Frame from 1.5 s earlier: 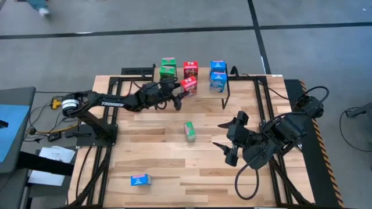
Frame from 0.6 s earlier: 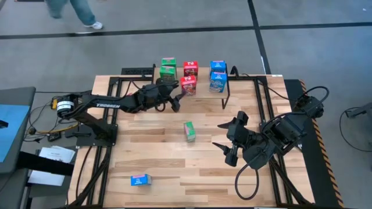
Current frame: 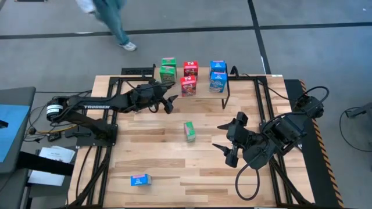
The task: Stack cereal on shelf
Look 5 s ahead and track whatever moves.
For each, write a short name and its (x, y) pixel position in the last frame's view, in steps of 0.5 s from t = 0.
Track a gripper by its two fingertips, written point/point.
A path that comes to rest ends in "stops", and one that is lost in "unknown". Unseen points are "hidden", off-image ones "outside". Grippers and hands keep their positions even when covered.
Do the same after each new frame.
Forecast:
robot's left gripper: (172, 87)/(178, 95) (170, 84)/(177, 92) (172, 86)/(180, 92) (173, 83)/(181, 89) (174, 83)/(182, 89) (174, 81)/(182, 87) (176, 87)/(183, 93) (177, 86)/(185, 91) (176, 85)/(184, 90) (176, 86)/(184, 93) (168, 96)/(173, 106)

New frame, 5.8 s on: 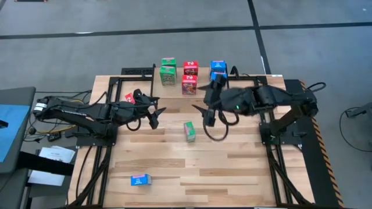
robot's right gripper: (193, 105)/(198, 88) (188, 105)/(193, 90) (197, 118)/(199, 105) (220, 116)/(223, 102) (225, 116)/(231, 105) (208, 121)/(213, 110) (192, 114)/(197, 103) (184, 110)/(190, 99) (181, 106)/(188, 96) (183, 99)/(190, 90) (182, 102)/(189, 93)

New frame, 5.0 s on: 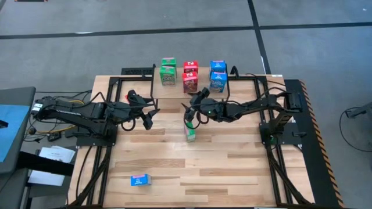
robot's right gripper: (182, 102)/(189, 93) (179, 101)/(186, 91) (179, 96)/(186, 87) (179, 93)/(187, 84) (179, 93)/(186, 85) (178, 105)/(184, 94) (182, 114)/(187, 103) (184, 118)/(190, 111) (187, 122)/(195, 117) (188, 129)/(197, 123) (185, 132)/(195, 126)

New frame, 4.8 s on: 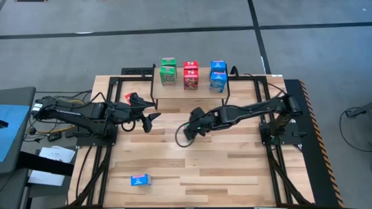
green cereal box: (189, 132) (185, 133) (186, 132) (187, 131) (188, 131) (187, 131) (186, 131) (184, 131) (183, 131) (177, 131) (171, 131)
robot's left gripper: (156, 104)/(161, 113) (156, 104)/(161, 113) (156, 104)/(161, 113) (156, 104)/(161, 113) (156, 104)/(161, 113) (156, 104)/(161, 113) (156, 103)/(161, 113) (156, 104)/(161, 113) (155, 103)/(161, 112) (159, 108)/(162, 119) (163, 115)/(162, 128)
robot's right gripper: (187, 130)/(196, 125) (185, 134)/(194, 128) (185, 133)/(194, 127) (183, 132)/(193, 127) (183, 132)/(193, 127) (183, 133)/(193, 128) (182, 134)/(191, 129) (182, 135)/(191, 130) (183, 134)/(189, 131) (179, 135)/(185, 130) (173, 136)/(177, 129)

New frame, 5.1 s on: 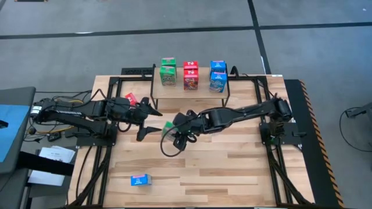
green cereal box: (170, 131) (167, 129) (165, 128) (165, 128) (164, 128) (164, 128) (166, 117) (165, 101) (166, 92) (167, 88) (166, 87)
robot's left gripper: (163, 115)/(162, 129) (163, 118)/(161, 132) (164, 120)/(161, 134) (163, 122)/(161, 131) (163, 123)/(161, 130) (163, 123)/(161, 130) (162, 112)/(162, 120) (163, 96)/(163, 103) (163, 88)/(164, 94) (163, 83)/(165, 89) (163, 82)/(164, 87)
robot's right gripper: (172, 136)/(176, 128) (169, 133)/(172, 125) (167, 130)/(170, 122) (166, 130)/(169, 122) (166, 131)/(169, 123) (166, 131)/(170, 121) (177, 126)/(179, 115) (195, 130)/(194, 117) (197, 133)/(196, 119) stops

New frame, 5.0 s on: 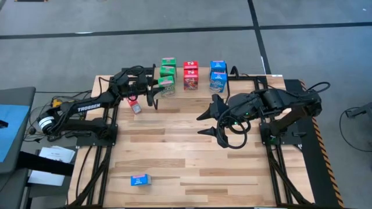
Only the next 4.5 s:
robot's left gripper: (163, 82)/(164, 87) (162, 81)/(164, 87) (161, 80)/(164, 87) (162, 82)/(165, 88) (162, 82)/(165, 88) (160, 80)/(164, 88) (154, 79)/(159, 88) (155, 80)/(161, 87) (155, 80)/(161, 88) (153, 84)/(156, 94)

